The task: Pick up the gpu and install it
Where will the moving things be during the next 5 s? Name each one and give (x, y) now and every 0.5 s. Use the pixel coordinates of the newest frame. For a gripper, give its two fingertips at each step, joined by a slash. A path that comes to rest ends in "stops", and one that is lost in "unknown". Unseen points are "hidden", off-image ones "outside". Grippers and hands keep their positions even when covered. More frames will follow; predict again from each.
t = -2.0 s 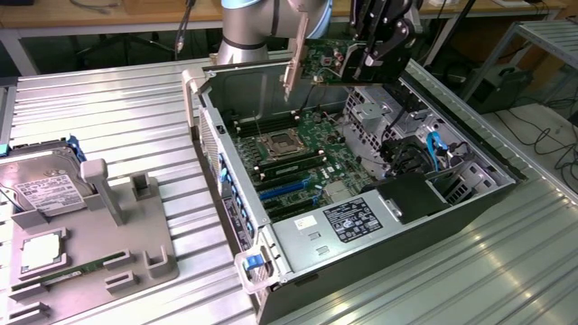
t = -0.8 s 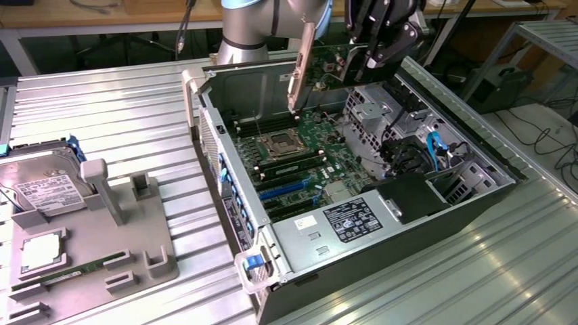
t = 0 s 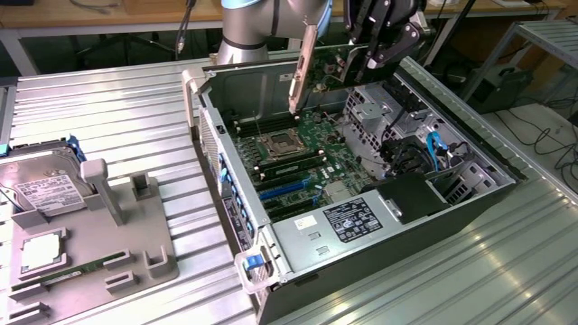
green graphics card with metal bracket: (346, 67) (346, 68) (346, 70) (346, 71) (346, 72) (346, 73) (345, 75) (344, 77) (344, 79) stops
gripper: (353, 71)/(362, 79) (354, 71)/(362, 79) (355, 73)/(363, 81) (354, 75)/(362, 83) (354, 76)/(362, 84) (354, 77)/(362, 85) (353, 78)/(361, 86) (353, 80)/(361, 88) (352, 82)/(360, 90) stops

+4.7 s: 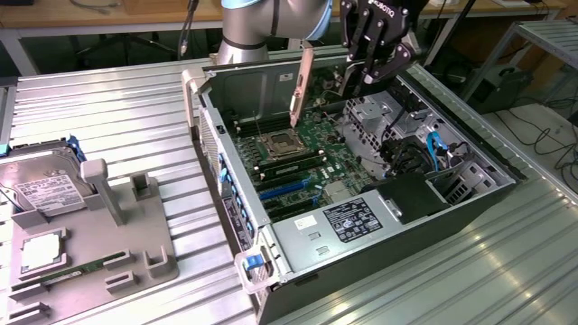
green graphics card with metal bracket: (343, 82) (343, 84) (342, 85) (341, 87) (341, 88) (340, 89) (340, 91) (339, 92) stops
gripper: (352, 84)/(359, 92) (351, 86)/(359, 94) (351, 87)/(358, 95) (350, 89)/(358, 97) (350, 90)/(357, 98) (349, 92)/(357, 100) (349, 93)/(356, 101) (349, 95)/(356, 103) (348, 96)/(355, 104) (348, 98)/(355, 106) (347, 101)/(354, 109)

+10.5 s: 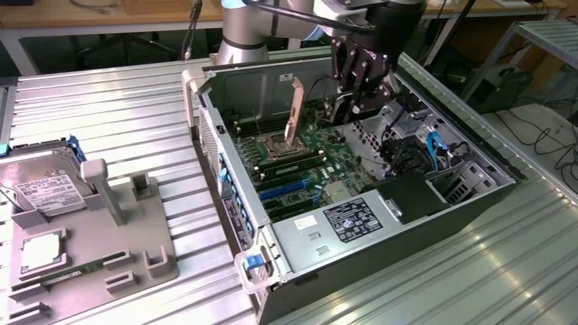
green graphics card with metal bracket: (334, 107) (334, 108) (334, 109) (333, 110) (333, 111) (333, 112) (333, 113) (332, 115) (331, 118) (329, 123) (329, 123)
gripper: (343, 112)/(349, 119) (342, 112)/(349, 120) (342, 113)/(349, 121) (342, 114)/(348, 122) (341, 115)/(348, 123) (341, 116)/(347, 124) (341, 118)/(347, 126) (340, 119)/(347, 127) (339, 122)/(345, 130) (336, 126)/(343, 134) (336, 127)/(342, 134)

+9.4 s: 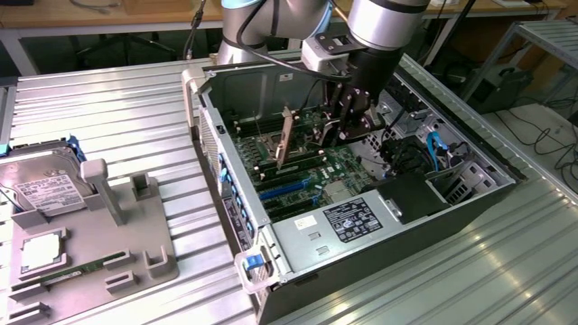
green graphics card with metal bracket: (324, 131) (324, 131) (324, 132) (320, 136) (315, 142) (309, 150) (306, 151) (303, 152) stops
gripper: (332, 135)/(338, 143) (332, 135)/(338, 143) (332, 136)/(337, 144) (330, 138)/(336, 146) (319, 147)/(324, 155) (314, 152)/(320, 160) (310, 152)/(315, 160) stops

